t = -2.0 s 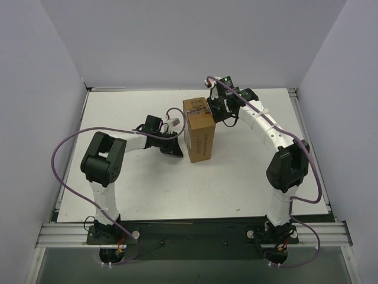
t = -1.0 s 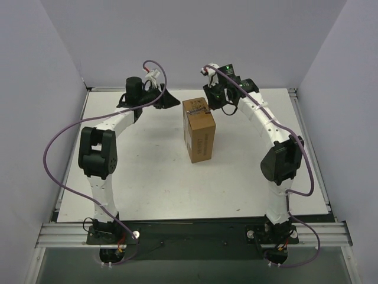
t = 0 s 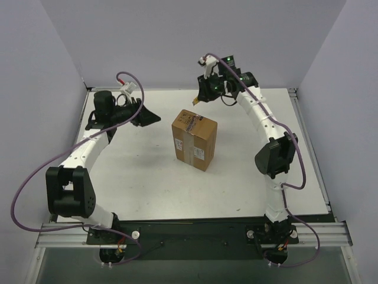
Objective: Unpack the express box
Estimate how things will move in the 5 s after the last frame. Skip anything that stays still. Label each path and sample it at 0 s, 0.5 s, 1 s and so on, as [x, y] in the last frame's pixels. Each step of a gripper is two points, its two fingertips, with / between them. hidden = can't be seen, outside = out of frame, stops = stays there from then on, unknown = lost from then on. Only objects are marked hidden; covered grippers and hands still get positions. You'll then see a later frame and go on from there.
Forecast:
yellow utility knife: [198, 99] [195, 105] [193, 111] [190, 116] [188, 118] [186, 119] [190, 120] [194, 122] [199, 124] [207, 127] [215, 130]
robot's left gripper: [156, 116]/[162, 118] [176, 104]/[177, 107] [182, 112]/[185, 115] [182, 112]/[185, 116] [182, 112]/[185, 116] [182, 112]/[185, 117] [183, 113]/[186, 117] [184, 112]/[186, 117] stops
robot's right gripper: [198, 98]/[200, 97] [209, 89]/[211, 87] [192, 112]/[193, 110] [190, 118]/[191, 116] [186, 119]/[187, 117] [186, 121]/[187, 119] [190, 121]/[191, 119] [195, 122]/[197, 120] [198, 123]/[199, 121] [205, 126]/[206, 124] [217, 131]/[218, 130]

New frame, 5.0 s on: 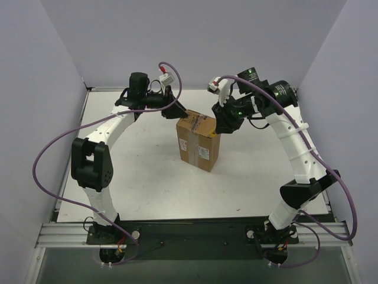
yellow utility knife: [216, 130] [197, 119] [190, 118] [190, 119] [193, 121] [197, 122] [199, 122] [207, 127] [216, 123] [223, 112] [227, 112]
robot's left gripper: [186, 111]/[188, 116] [187, 112]/[189, 116] [187, 112]/[189, 116] [188, 112]/[190, 117] [189, 112]/[191, 117] [189, 112]/[191, 117] [190, 112]/[192, 117] [191, 112]/[193, 117] [191, 112]/[193, 117] [189, 109]/[193, 116] [183, 119]/[184, 124]
robot's right gripper: [217, 131]/[218, 129] [198, 120]/[199, 118] [190, 118]/[191, 116] [190, 121]/[191, 119] [194, 121]/[195, 119] [198, 124]/[199, 122] [201, 124]/[202, 122] [208, 128]/[209, 127] [218, 132]/[219, 130] [224, 120]/[225, 118] [229, 112]/[231, 111]

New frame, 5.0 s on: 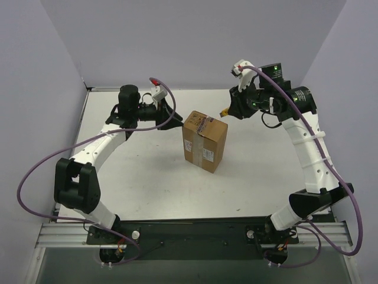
brown cardboard express box: [204, 141] [216, 143] [221, 142] [217, 145] [217, 143] [247, 153] [258, 155] [264, 154] [259, 154] [246, 155] [217, 156]
yellow utility knife: [227, 112] [239, 110] [245, 120] hidden [249, 126] [277, 124] [286, 137] hidden hidden hidden hidden
robot's left gripper: [183, 119]/[184, 124] [199, 123]/[199, 126] [194, 122]/[194, 124] [200, 136]/[200, 137] [202, 130]/[202, 132] [237, 138]/[237, 140] [203, 130]/[207, 133] [211, 146]/[215, 149] [212, 146]/[216, 149] [208, 150]/[212, 154] [181, 146]/[186, 149]
robot's right gripper: [229, 112]/[231, 111] [244, 112]/[246, 111] [248, 116]/[249, 116] [233, 140]/[234, 139] [234, 134]/[235, 133] [284, 120]/[286, 120] [287, 135]/[289, 135] [290, 132]/[292, 132] [299, 139]/[301, 138] [272, 143]/[274, 142] [243, 151]/[245, 150]

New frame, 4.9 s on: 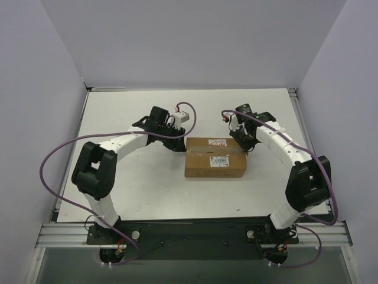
brown cardboard express box: [216, 157] [224, 151] [246, 145] [251, 143] [250, 143] [233, 147] stops
yellow utility knife: hidden hidden hidden [273, 146] hidden hidden hidden hidden [251, 108] [244, 116] [240, 118]
robot's left gripper: [182, 148]/[187, 151] [198, 137]/[201, 141] [246, 125]/[248, 131] [220, 102]/[225, 110] [228, 115]/[234, 125] [219, 111]/[228, 123] [221, 112]/[233, 124] [226, 113]/[238, 125] [225, 115]/[236, 127] stops
robot's right gripper: [245, 150]/[246, 149] [249, 148]/[251, 147] [263, 143]/[265, 142] [271, 143]/[273, 143] [259, 141]/[261, 140] [237, 145]/[239, 144] [243, 141]/[244, 140] [248, 136]/[250, 136] [252, 109]/[254, 108] [243, 117]/[246, 116] [240, 118]/[242, 117]

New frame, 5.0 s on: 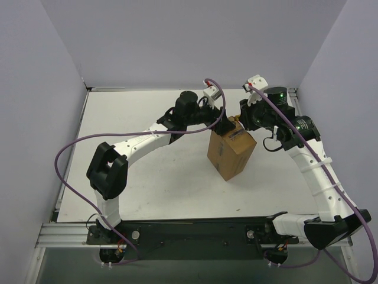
yellow utility knife: [240, 118] [242, 118] [242, 119] [243, 121] [243, 119] [243, 118] [242, 119] [243, 123] [246, 125] stops
robot's right gripper: [240, 118]/[242, 117] [242, 118]/[244, 117] [244, 121]/[246, 120] [244, 122]/[246, 120] [244, 119]/[246, 118] [244, 117]/[246, 116] [243, 120]/[245, 118] [243, 124]/[245, 122] [247, 126]/[249, 125] stops

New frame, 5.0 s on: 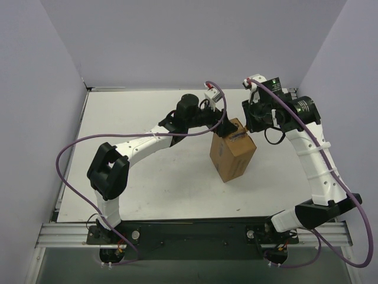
brown cardboard express box: [233, 150] [232, 150] [222, 149] [219, 148] [217, 147] stops
yellow utility knife: [247, 127] [245, 130] [236, 128] [237, 123] [237, 119] [236, 119] [231, 119] stops
robot's left gripper: [226, 118]/[237, 128] [226, 118]/[238, 129] [211, 110]/[222, 121] [213, 122]/[214, 127] [221, 130]/[222, 133] stops
robot's right gripper: [247, 128]/[249, 127] [244, 128]/[247, 127] [237, 128]/[239, 127] [225, 121]/[227, 119] [230, 117]/[232, 116] [237, 120]/[239, 118] [232, 119]/[233, 117] stops

